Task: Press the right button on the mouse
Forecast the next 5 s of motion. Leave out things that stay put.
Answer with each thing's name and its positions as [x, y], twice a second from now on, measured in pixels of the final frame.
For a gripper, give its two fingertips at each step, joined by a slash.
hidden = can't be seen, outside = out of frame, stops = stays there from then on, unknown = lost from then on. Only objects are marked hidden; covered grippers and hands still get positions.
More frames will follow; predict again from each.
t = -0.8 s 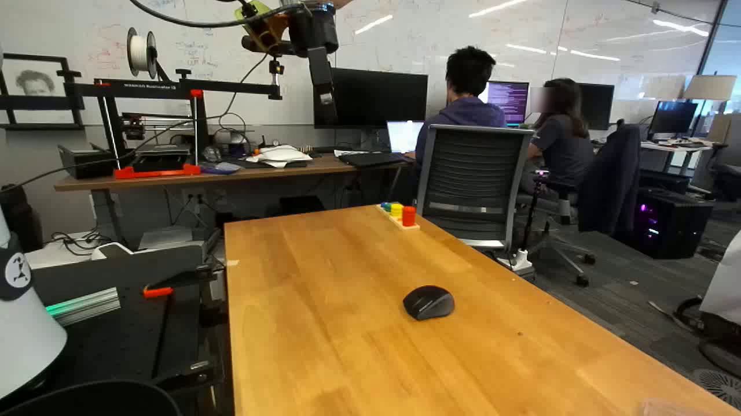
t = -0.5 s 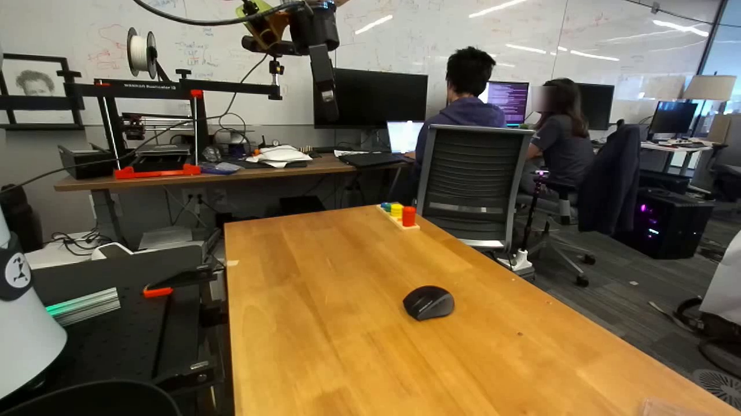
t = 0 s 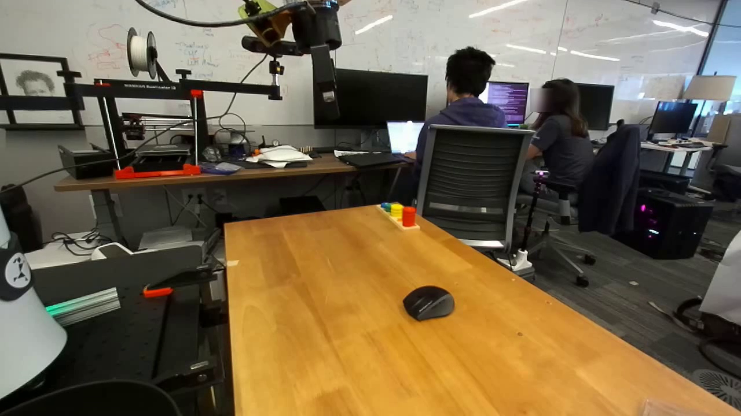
gripper: [334, 117]/[335, 119] [366, 80]/[368, 78] [411, 50]/[412, 46] [422, 45]/[422, 46] [418, 41]/[418, 41] [448, 67]/[448, 67] [493, 107]/[492, 107] [483, 150]/[482, 149] [458, 188]/[457, 188] [438, 217]/[438, 216] [432, 234]/[431, 234]

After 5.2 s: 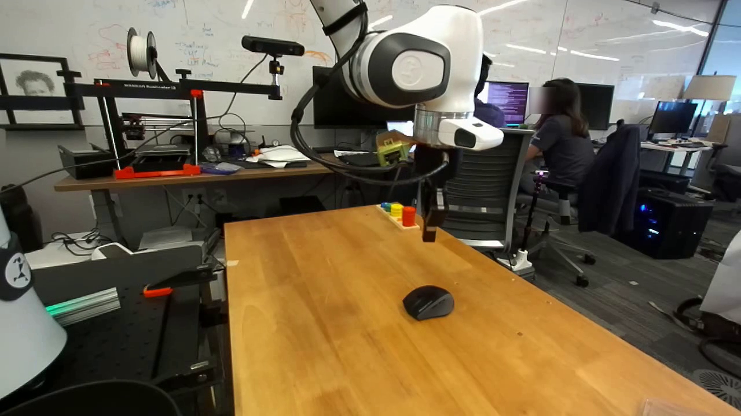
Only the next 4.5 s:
gripper: [429, 242]/[428, 241] [430, 256]/[430, 255] [432, 273]/[432, 273] [426, 292]/[426, 291] [422, 308]/[422, 307] [423, 308]/[423, 308] [414, 278]/[413, 278] [416, 218]/[415, 217] [426, 156]/[426, 155] [423, 119]/[423, 117]

